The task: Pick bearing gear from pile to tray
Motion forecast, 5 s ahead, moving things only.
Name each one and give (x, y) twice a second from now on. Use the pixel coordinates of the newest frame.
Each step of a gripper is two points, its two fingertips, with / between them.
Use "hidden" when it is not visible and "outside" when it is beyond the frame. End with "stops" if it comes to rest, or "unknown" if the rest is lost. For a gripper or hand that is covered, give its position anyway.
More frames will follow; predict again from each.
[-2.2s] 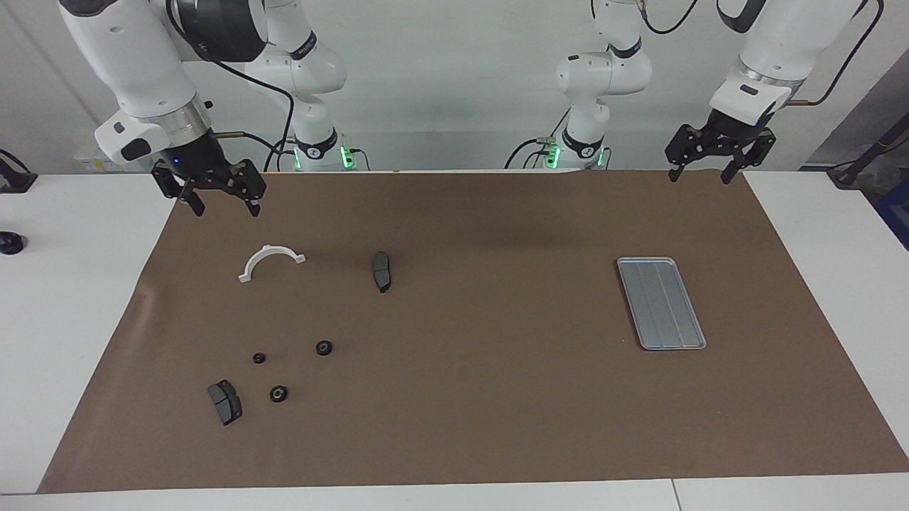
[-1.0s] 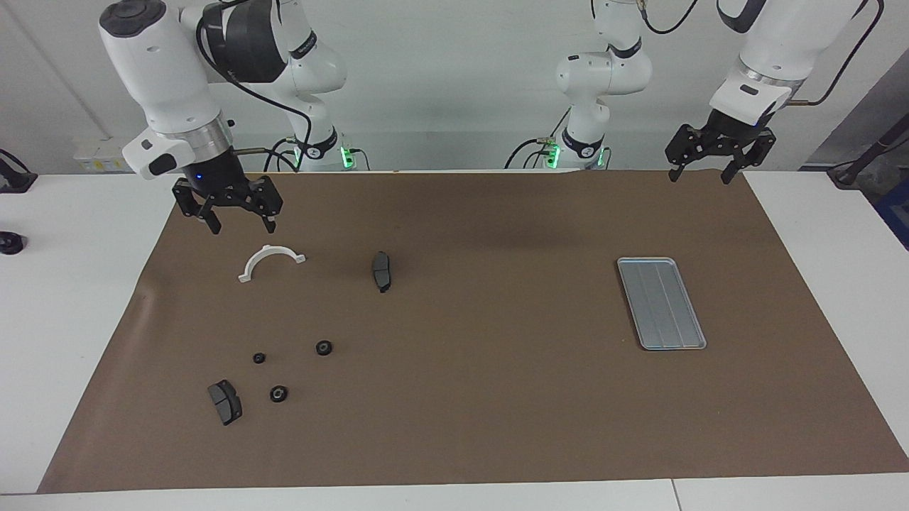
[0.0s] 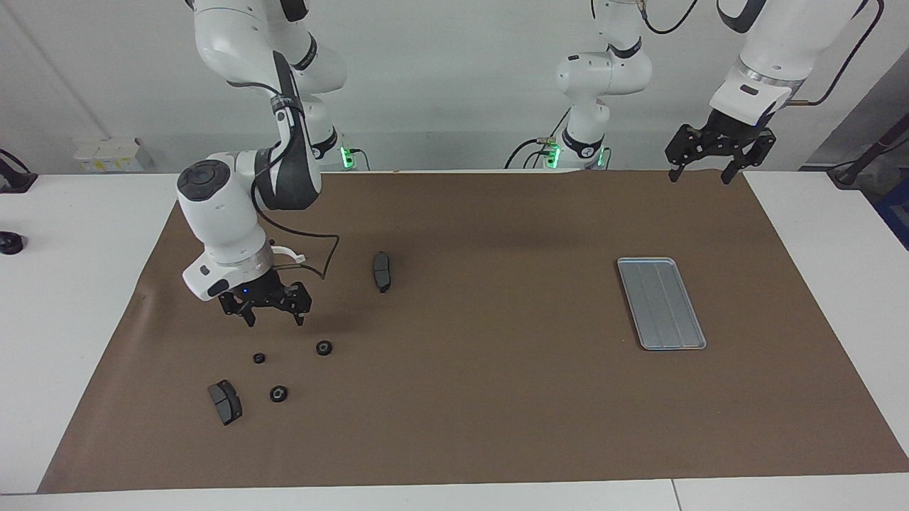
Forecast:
robot's right gripper: (253, 323)/(298, 322) (253, 323)/(298, 322) (252, 323)/(297, 322) (254, 326)/(299, 325) (262, 341)/(306, 340) (303, 355)/(345, 354) (304, 358)/(341, 357) (310, 356)/(337, 355) (312, 352)/(336, 352) stops

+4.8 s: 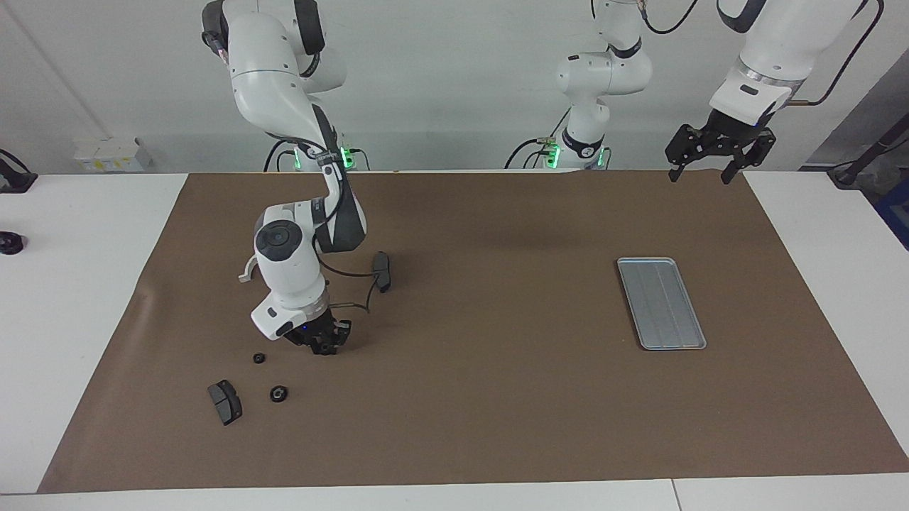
black bearing gear: (324, 348) (342, 344) (418, 326) (484, 311) (518, 317) stops
robot's left gripper: (676, 177)/(725, 178) (676, 177)/(725, 178) (676, 177)/(725, 178) (676, 177)/(725, 178) (678, 190)/(727, 190) (653, 265)/(696, 258) (543, 309)/(578, 296) (501, 325)/(526, 313) (507, 326)/(526, 317) (508, 326)/(527, 317) (520, 325)/(533, 320)
robot's right gripper: (316, 351)/(332, 351) (360, 342)/(377, 340) (448, 321)/(464, 318) (499, 316)/(514, 311) (506, 314)/(536, 305) (451, 340)/(493, 334) (294, 376)/(339, 373) (247, 382)/(290, 381) (248, 393)/(285, 392) (261, 394)/(289, 393) (268, 394)/(288, 393)

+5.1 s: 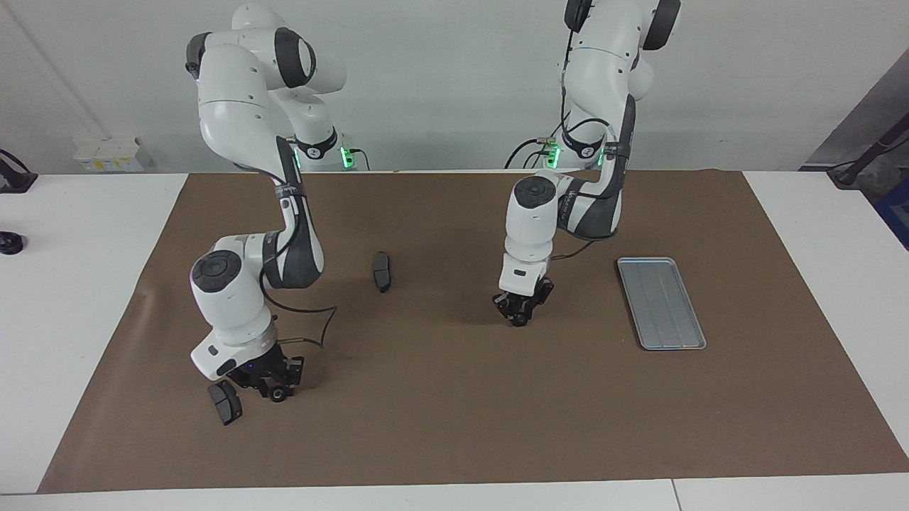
black bearing gear: (520, 319) (632, 292) (669, 285) (651, 285) (645, 290) stops
black bearing gear: (278, 393) (307, 393) (408, 362) (480, 328) (493, 325) (493, 325) (493, 325) (493, 325) (493, 325) (503, 323) (562, 311)
robot's left gripper: (528, 325)/(541, 319) (624, 294)/(638, 291) (668, 286)/(682, 284) (645, 285)/(668, 282) (649, 281)/(691, 279) (571, 305)/(610, 299) (494, 337)/(529, 326) (486, 333)/(511, 325) (485, 331)/(506, 324) (493, 333)/(506, 329) (558, 314)/(572, 310)
robot's right gripper: (269, 394)/(287, 393) (292, 394)/(309, 393) (407, 363)/(424, 359) (485, 325)/(501, 321) (480, 322)/(508, 315) (386, 355)/(425, 351) (254, 368)/(292, 368) (247, 364)/(276, 366) (239, 360)/(263, 361) (244, 358)/(264, 359) (250, 357)/(261, 358)

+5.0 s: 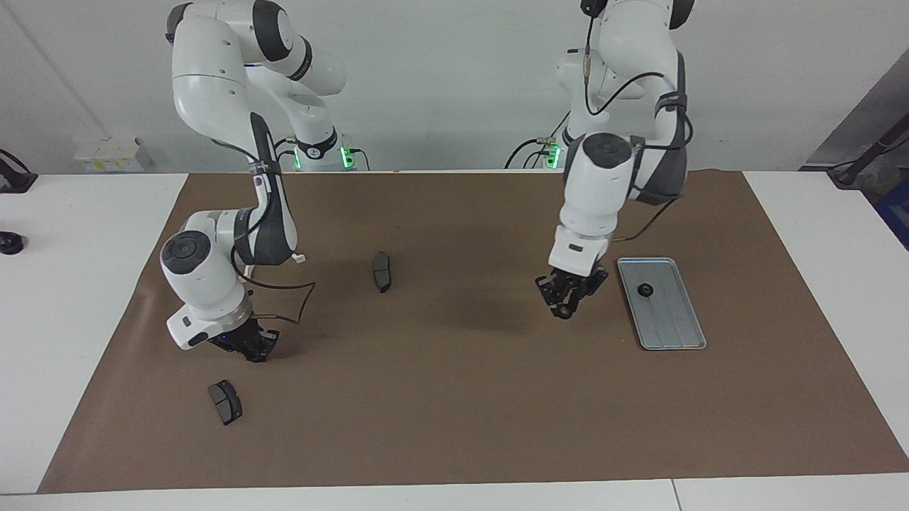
black bearing gear: (562, 311) (650, 279) (674, 271) (665, 274) (667, 280) stops
small black bearing gear: (259, 358) (280, 357) (362, 346) (462, 317) (504, 304) (511, 315) (511, 315) (511, 315) (511, 315) (519, 318) (574, 316)
robot's left gripper: (559, 313)/(574, 310) (664, 280)/(678, 278) (668, 271)/(681, 270) (665, 276)/(678, 275) (664, 279)/(697, 277) (649, 281)/(691, 279) (535, 301)/(574, 293) (499, 319)/(525, 312) (506, 321)/(525, 316) (512, 321)/(521, 319) (588, 315)/(598, 313)
robot's right gripper: (250, 357)/(261, 358) (261, 360)/(272, 361) (354, 353)/(366, 350) (471, 316)/(482, 312) (504, 309)/(520, 302) (452, 334)/(488, 323) (343, 302)/(388, 304) (244, 222)/(296, 227) (172, 210)/(226, 208) (172, 205)/(223, 201) (173, 201)/(224, 200)

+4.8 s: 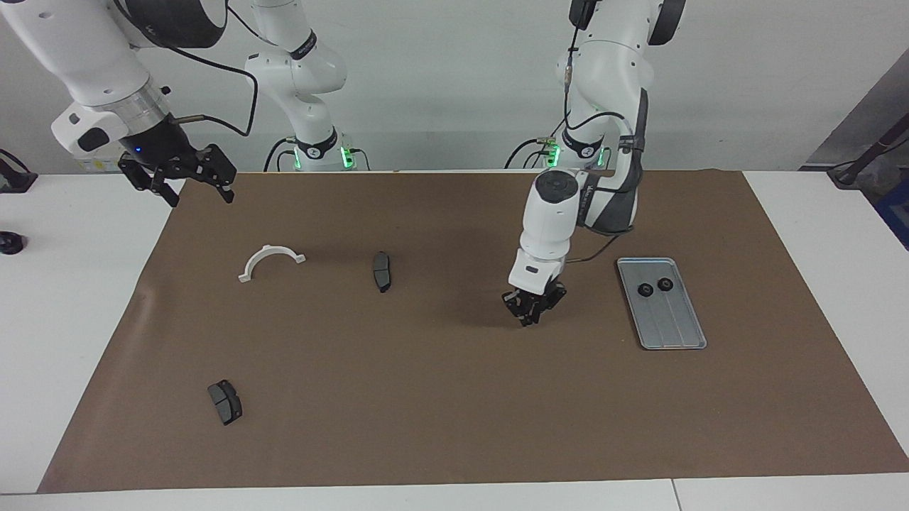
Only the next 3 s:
small black bearing gear: (527, 321) (636, 309) (686, 304) (674, 309) (668, 312) stops
robot's left gripper: (531, 325)/(541, 323) (668, 308)/(679, 307) (676, 308)/(686, 308) (655, 311)/(692, 310) (643, 275)/(688, 277) (670, 216)/(720, 217) (676, 179)/(728, 181)

